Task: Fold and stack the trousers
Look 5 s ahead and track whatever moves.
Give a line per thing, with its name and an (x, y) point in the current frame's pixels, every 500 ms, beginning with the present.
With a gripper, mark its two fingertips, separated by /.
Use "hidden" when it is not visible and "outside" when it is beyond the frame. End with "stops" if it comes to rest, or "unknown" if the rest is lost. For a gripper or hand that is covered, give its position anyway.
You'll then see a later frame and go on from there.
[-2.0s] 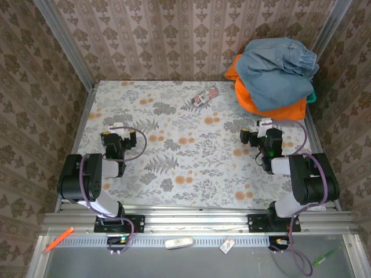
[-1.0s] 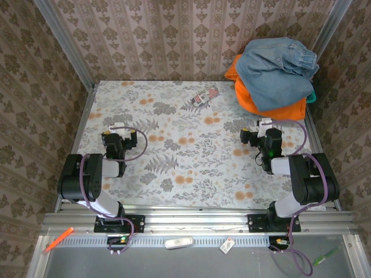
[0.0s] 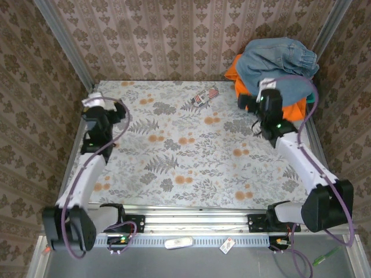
blue denim trousers: (277, 72) (277, 72) (277, 72) (275, 73) (268, 79) (254, 105) (235, 127) (224, 126) (216, 117) (208, 109) (200, 141)
robot's left gripper: (94, 108)/(116, 102) (105, 134)/(119, 124) (127, 138)/(141, 132) (130, 138)/(144, 132) (132, 134)/(146, 129) (131, 132)/(147, 128) (150, 138)/(168, 137) (182, 130)/(202, 135) (186, 131)/(186, 131) (137, 92)/(137, 92) (107, 143)/(113, 140)
robot's right gripper: (245, 95)/(268, 96) (264, 78)/(284, 89) (265, 62)/(281, 76) (271, 60)/(271, 61) (256, 64)/(257, 64) (193, 113)/(206, 109) (226, 114)/(248, 114) (267, 126)/(284, 140) (264, 124)/(264, 124) (259, 91)/(260, 91) (230, 158)/(233, 158)

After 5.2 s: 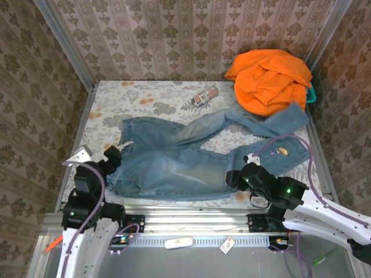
blue denim trousers: (197, 157) (195, 160) (195, 160) (183, 156) (183, 156) (182, 156) (179, 155) (174, 152) (171, 151) (170, 151) (174, 154)
robot's left gripper: (93, 159)/(111, 147) (124, 149)/(140, 139) (141, 145)/(154, 136) (115, 143)/(124, 129) (103, 134)/(113, 121) (133, 151)/(147, 141) (118, 143)/(125, 130) (114, 142)/(121, 127) (134, 140)/(146, 129) stops
robot's right gripper: (228, 175)/(240, 176) (237, 138)/(247, 141) (235, 155)/(236, 155) (238, 151)/(242, 153) (240, 141)/(251, 145) (236, 153)/(236, 154) (240, 150)/(245, 153) (263, 155)/(274, 164) (268, 168)/(268, 168) (274, 159)/(274, 160) (273, 169)/(279, 176)

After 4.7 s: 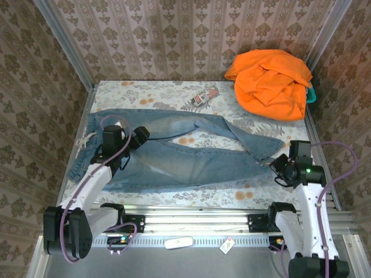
blue denim trousers: (171, 152) (176, 155) (178, 155) (181, 155) (183, 156) (182, 158) (171, 167) (171, 167) (171, 167) (171, 168) (170, 171)
robot's left gripper: (133, 142)/(146, 132) (131, 144)/(144, 134) (133, 165)/(146, 155) (140, 174)/(152, 165) (132, 153)/(146, 143) (133, 148)/(144, 137) (115, 159)/(123, 146) (122, 151)/(132, 139) (124, 150)/(134, 139) (123, 147)/(134, 136) (121, 145)/(132, 135)
robot's right gripper: (277, 167)/(277, 168) (266, 166)/(270, 170) (200, 161)/(201, 161) (220, 166)/(221, 167) (208, 142)/(209, 142) (185, 168)/(185, 168) (196, 161)/(203, 161) (237, 146)/(247, 145) (249, 141)/(249, 141) (240, 139)/(240, 139) (232, 148)/(232, 148)

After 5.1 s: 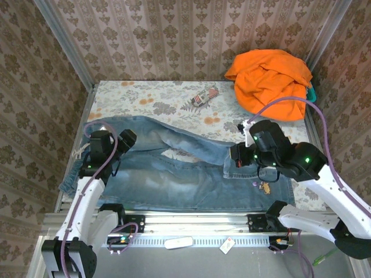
blue denim trousers: (169, 171) (168, 171) (168, 171) (168, 171) (171, 170) (176, 166) stops
robot's left gripper: (121, 145)/(132, 134) (124, 145)/(136, 134) (132, 143)/(144, 133) (136, 142)/(148, 133) (136, 141)/(148, 132) (139, 136)/(151, 127) (147, 135)/(161, 128) (178, 146)/(178, 146) (188, 152)/(189, 152) (193, 139)/(198, 140) (190, 143)/(198, 145)
robot's right gripper: (231, 150)/(232, 150) (234, 161)/(234, 161) (233, 149)/(245, 152) (226, 171)/(238, 170) (251, 152)/(251, 152) (284, 139)/(285, 139) (276, 127)/(287, 132) (229, 163)/(230, 163) (223, 152)/(225, 152) (219, 148)/(222, 148) (220, 147)/(223, 148)

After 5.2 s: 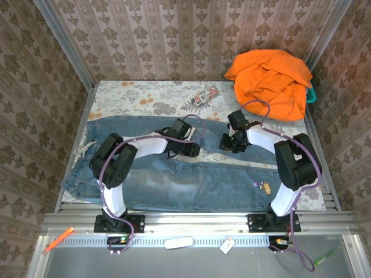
blue denim trousers: (177, 166) (177, 165) (177, 165) (178, 164) (179, 163) (179, 162) (181, 159) (183, 156) (184, 155) (185, 154) (186, 152)
robot's left gripper: (189, 150)/(197, 152) (185, 164)/(192, 166) (178, 127)/(191, 128) (181, 137)/(192, 135) (181, 132)/(192, 129) (173, 139)/(188, 139) (174, 150)/(187, 148) (165, 135)/(178, 130) (148, 137)/(159, 128) (114, 138)/(124, 125) (109, 136)/(119, 123)
robot's right gripper: (222, 148)/(228, 149) (234, 143)/(242, 145) (230, 137)/(230, 137) (237, 142)/(237, 142) (240, 134)/(240, 134) (242, 169)/(242, 169) (244, 168)/(245, 168) (258, 160)/(259, 160) (253, 149)/(253, 149) (208, 163)/(208, 163) (204, 168)/(204, 168)

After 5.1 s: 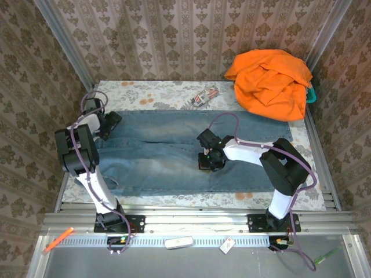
robot's left gripper: (109, 134)/(118, 121) (98, 127)/(109, 112) (81, 186)/(86, 165) (83, 193)/(85, 176) (86, 180)/(86, 178) (93, 167)/(93, 167) (99, 163)/(99, 163) (98, 162)/(98, 161) (100, 160)/(100, 159) (100, 159)/(100, 159) (95, 148)/(95, 148)
robot's right gripper: (203, 167)/(203, 167) (205, 166)/(205, 166) (209, 166)/(209, 166) (210, 165)/(211, 165) (213, 164)/(214, 164) (245, 171)/(252, 176) (247, 187)/(251, 198) (245, 192)/(247, 198) (244, 190)/(248, 197) (250, 189)/(252, 193) (254, 178)/(254, 178)

